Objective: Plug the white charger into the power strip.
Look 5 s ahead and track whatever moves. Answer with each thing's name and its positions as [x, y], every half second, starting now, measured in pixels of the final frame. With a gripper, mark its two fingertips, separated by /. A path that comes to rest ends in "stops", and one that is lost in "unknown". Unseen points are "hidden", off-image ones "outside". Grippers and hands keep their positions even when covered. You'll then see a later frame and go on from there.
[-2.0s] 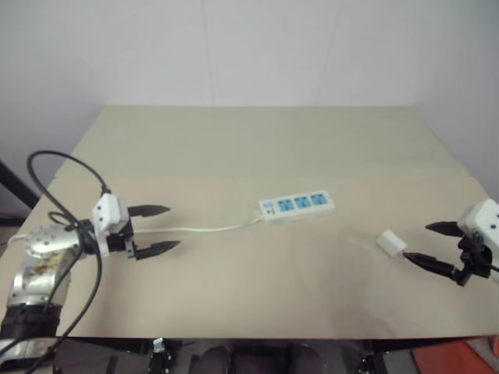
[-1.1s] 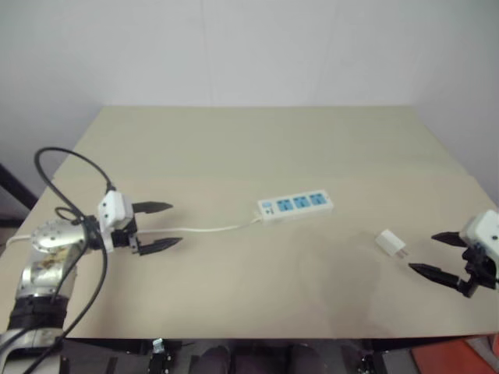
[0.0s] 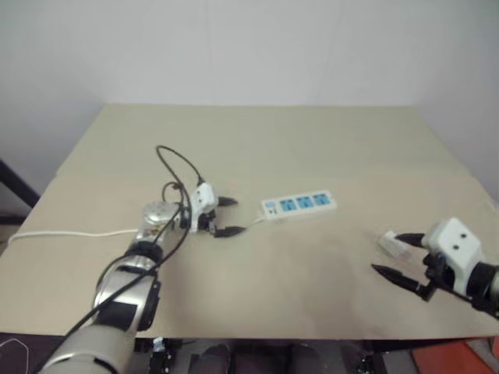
white power strip with blue sockets: [296, 206] [296, 206] [288, 210] [258, 227] [249, 231] [249, 231] [249, 231] [250, 231] [253, 235] [263, 244] [269, 248]
left gripper: [239, 202]/[246, 229] [250, 218]/[253, 229] [240, 226]/[242, 230] [206, 236]/[212, 253] [199, 230]/[208, 257] [209, 229]/[218, 257] [219, 227]/[227, 256] [221, 227]/[230, 255] [220, 230]/[229, 257] [229, 236]/[237, 264] [234, 239]/[242, 268]
right gripper: [394, 237]/[370, 265] [400, 241]/[374, 269] [389, 239]/[366, 267] [372, 240]/[352, 266] [370, 239]/[349, 265] [371, 240]/[349, 264] [372, 240]/[349, 264] [373, 239]/[350, 263] [375, 229]/[352, 253] [377, 209]/[358, 228] [377, 223]/[364, 237]

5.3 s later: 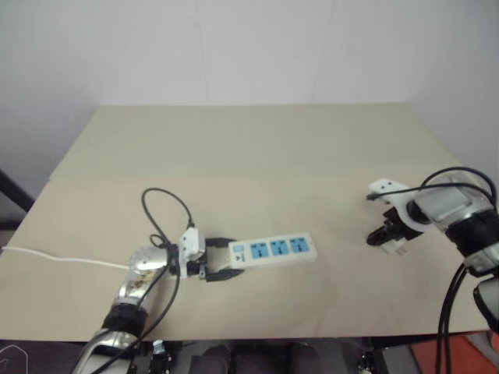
white charger: [391, 242] [369, 225] [314, 212] [261, 221] [253, 231] [256, 236] [257, 239] [253, 241] stops
right gripper: [377, 231]/[368, 242] [361, 217]/[353, 225] [308, 201]/[301, 211] [257, 208]/[250, 221] [249, 219]/[243, 232] [253, 225]/[247, 238] [254, 228]/[248, 242] [249, 230]/[244, 245] [245, 232]/[241, 246] [247, 229]/[242, 247] [249, 223]/[244, 247]

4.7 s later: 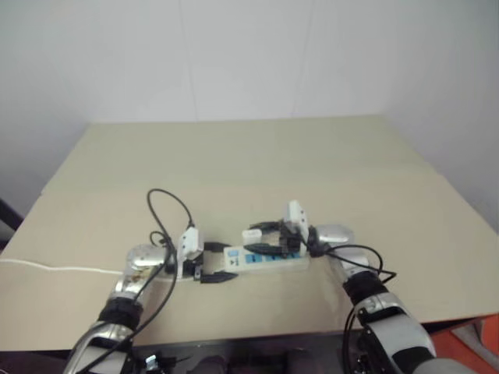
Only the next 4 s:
right gripper: [248, 227]/[243, 247] [250, 222]/[246, 247] [252, 222]/[249, 246] [253, 223]/[250, 245] [253, 230]/[250, 243] [252, 232]/[250, 247] [250, 234]/[248, 250] [250, 232]/[249, 256] [251, 228]/[251, 260]

